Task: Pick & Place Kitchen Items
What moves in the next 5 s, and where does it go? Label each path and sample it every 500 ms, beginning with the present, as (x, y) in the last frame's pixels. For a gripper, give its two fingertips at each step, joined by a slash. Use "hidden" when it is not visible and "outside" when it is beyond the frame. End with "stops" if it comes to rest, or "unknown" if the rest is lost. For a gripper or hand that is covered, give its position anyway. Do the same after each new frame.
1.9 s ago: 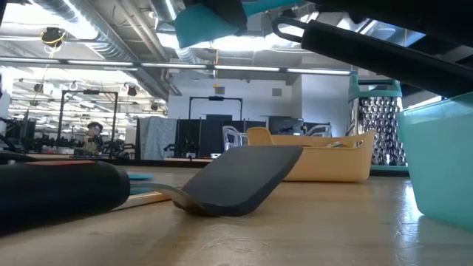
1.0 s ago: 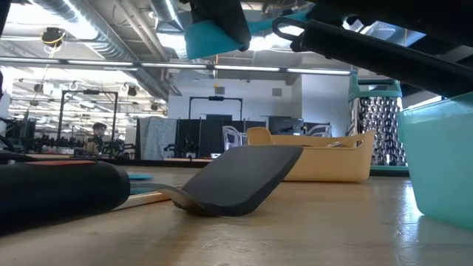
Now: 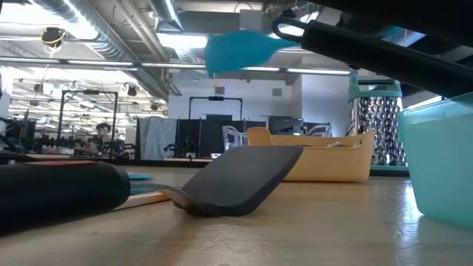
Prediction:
teal silicone spatula: (290, 43) (358, 60) (443, 43) (453, 48) (463, 53) (469, 56) hidden hidden hidden hidden hidden
robot's right gripper: (335, 44)/(333, 47) (432, 48)/(428, 50) outside outside outside outside outside outside outside outside outside

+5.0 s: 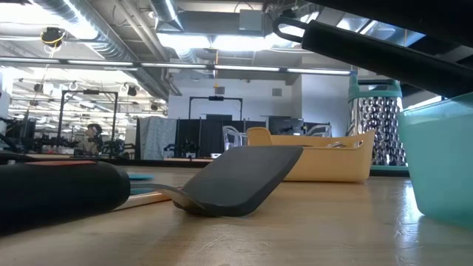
robot's left gripper: outside outside (192, 14)/outside (161, 52)/(173, 44) (97, 86)/(112, 76) outside outside outside outside outside outside
robot's right gripper: outside outside (383, 41)/(370, 44) (303, 29)/(295, 33) outside/(275, 2) (282, 0)/(274, 6) outside/(280, 5) (291, 1)/(283, 8) outside/(288, 0) outside outside

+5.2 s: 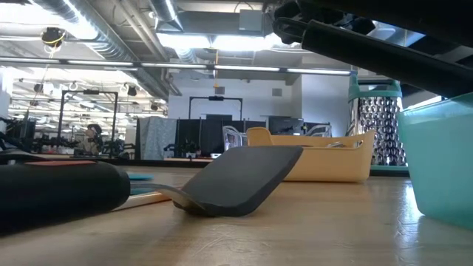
black slotted turner: (12, 157) (19, 159) (19, 159) (19, 159) (20, 158) (38, 153) (68, 144) (118, 109) (180, 73) (252, 40) (278, 32)
robot's left gripper: outside outside outside outside outside outside (18, 159)/(18, 161) (113, 109)/(112, 110) (181, 78)/(179, 80) (230, 48)/(227, 51) (248, 36)/(244, 40)
robot's right gripper: outside outside outside outside outside outside outside outside outside outside outside/(283, 35)

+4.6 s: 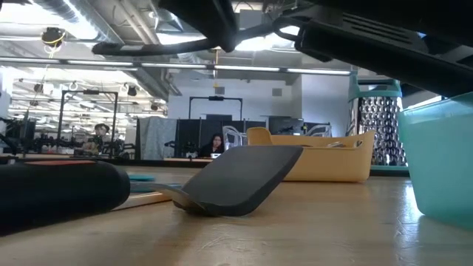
black slotted turner: (265, 32) (281, 32) (292, 35) (299, 38) (327, 46) (392, 28) (419, 30) (410, 25) (373, 13) (362, 16) (338, 34)
robot's left gripper: (235, 44)/(231, 47) (250, 39)/(247, 43) (252, 43)/(249, 48) (260, 24)/(256, 29) outside outside outside outside outside outside outside
robot's right gripper: outside/(296, 2) outside/(283, 42) (288, 7)/(285, 51) (301, 36)/(301, 42) (311, 79)/(310, 83) (354, 6)/(353, 10) outside/(403, 2) outside outside (305, 2)/(307, 3) (289, 45)/(291, 46)

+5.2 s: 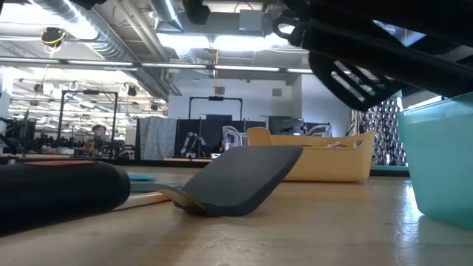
black slotted turner: (329, 41) (351, 52) hidden hidden hidden hidden hidden hidden hidden hidden hidden
black loop-handled utensil: (421, 71) (421, 71) (421, 71) (421, 71) (421, 71) (421, 71) (421, 74) (420, 80) (418, 87) (417, 93) (414, 102)
thick black loop-handled utensil: (451, 18) (451, 18) (451, 18) (451, 18) (451, 18) (453, 15) (454, 14) (449, 26) (443, 38) (439, 49) (438, 64)
robot's right gripper: (291, 44)/(293, 44) outside outside outside outside outside outside outside outside outside outside

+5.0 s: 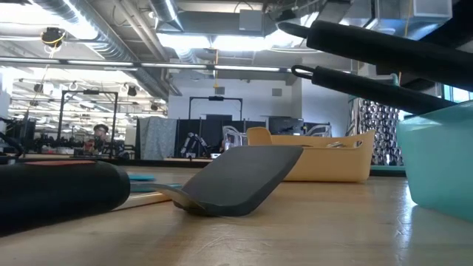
black slotted turner: hidden (442, 62) (434, 60) (440, 72) (440, 72) (440, 72) (440, 72) (428, 72) (409, 73) (406, 75) (404, 76)
teal plastic bin: (453, 160) (462, 161) (470, 162) (472, 163) (472, 163) (472, 163) (472, 163) (467, 162) (459, 160) (456, 160) (454, 160)
black loop-handled utensil: (414, 102) (431, 101) (449, 98) (452, 98) (452, 98) (452, 98) (452, 98) (441, 98) (423, 99) (418, 100) (414, 102)
thick black loop-handled utensil: (438, 64) (453, 56) (465, 50) (467, 49) (467, 49) (467, 49) (467, 49) (459, 53) (446, 60) (441, 64) (436, 69)
robot's right gripper: outside outside outside outside outside outside outside outside outside outside (470, 91)/(470, 91)

